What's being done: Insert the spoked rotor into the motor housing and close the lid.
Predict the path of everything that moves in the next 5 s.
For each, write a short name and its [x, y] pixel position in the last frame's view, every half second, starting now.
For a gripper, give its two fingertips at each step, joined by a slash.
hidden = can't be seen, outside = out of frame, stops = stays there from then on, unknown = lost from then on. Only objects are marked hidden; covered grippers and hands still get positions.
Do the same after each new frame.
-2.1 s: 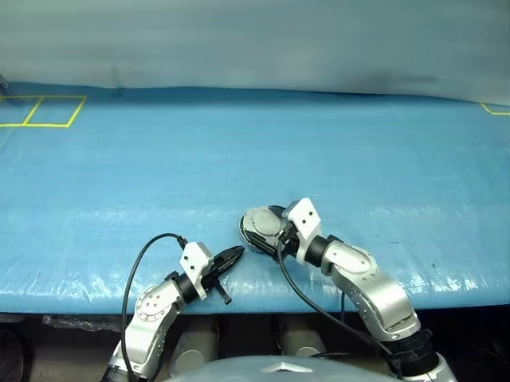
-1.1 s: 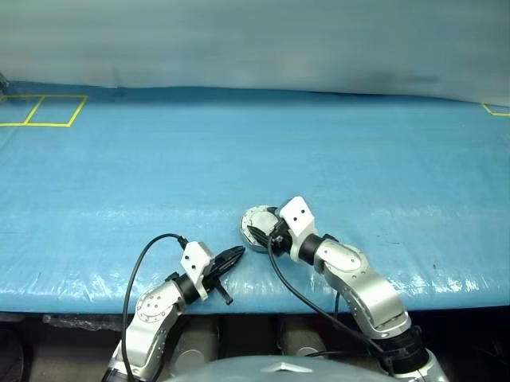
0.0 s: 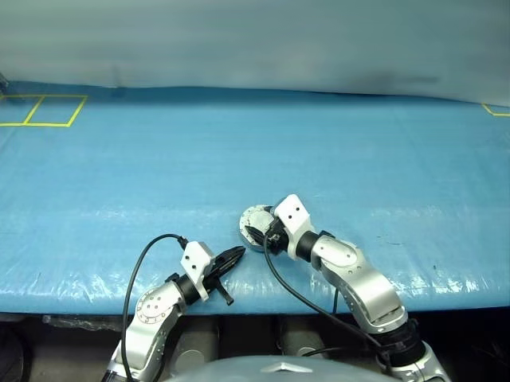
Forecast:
round silver lid: [261, 224] [260, 224] [260, 225] [260, 225] [262, 226] [265, 228] [264, 228] [264, 228] [263, 228] [262, 228] [263, 205]
round silver motor housing: [261, 231] [260, 231] [260, 232] [260, 233] [262, 233] [265, 235] [264, 235] [264, 235] [263, 235] [262, 235] [263, 210]
left gripper: [244, 247]/[245, 251] [239, 228]/[240, 231] [236, 198]/[236, 202] [245, 212]/[245, 216] [250, 214]/[249, 218] [253, 215]/[252, 219] [254, 214]/[252, 218] [254, 213]/[252, 217] [253, 213]/[252, 217] [253, 204]/[250, 209] [230, 202]/[226, 213]
right gripper: [245, 226]/[265, 208] [244, 226]/[264, 208] [244, 227]/[264, 209] [244, 227]/[263, 209] [250, 230]/[270, 213] [273, 235]/[293, 226] [286, 221]/[291, 236] [274, 229]/[278, 243] [271, 236]/[274, 247] [271, 238]/[274, 248] [273, 216]/[276, 227]

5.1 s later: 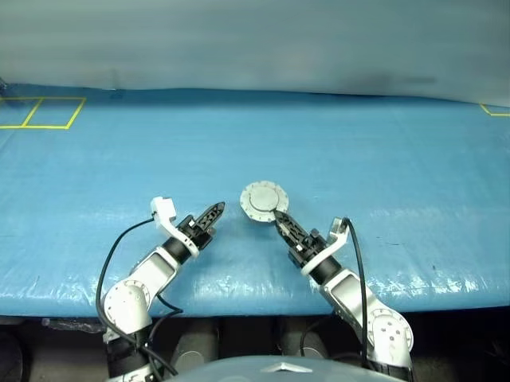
round silver lid: [264, 200] [248, 177] [229, 184] [216, 193] [215, 197] [211, 193] [198, 159] [192, 143] [189, 150] [186, 154] [194, 152]
round silver motor housing: [264, 204] [248, 181] [229, 188] [216, 198] [215, 203] [211, 198] [198, 164] [193, 149] [190, 156] [186, 160] [194, 158]
left gripper: [224, 202]/[221, 214] [214, 197]/[212, 213] [211, 188]/[215, 208] [211, 188]/[216, 212] [210, 192]/[214, 210] [207, 187]/[209, 203] [196, 152]/[197, 167] [192, 136]/[193, 151] [189, 148]/[186, 163] [176, 173]/[178, 186] [158, 209]/[191, 218]
right gripper: [273, 210]/[277, 221] [258, 185]/[261, 197] [241, 192]/[246, 204] [231, 198]/[237, 212] [230, 202]/[237, 215] [240, 205]/[251, 216] [266, 217]/[292, 212] [272, 222]/[303, 211] [267, 223]/[298, 210] [261, 225]/[290, 209] [264, 226]/[292, 208]

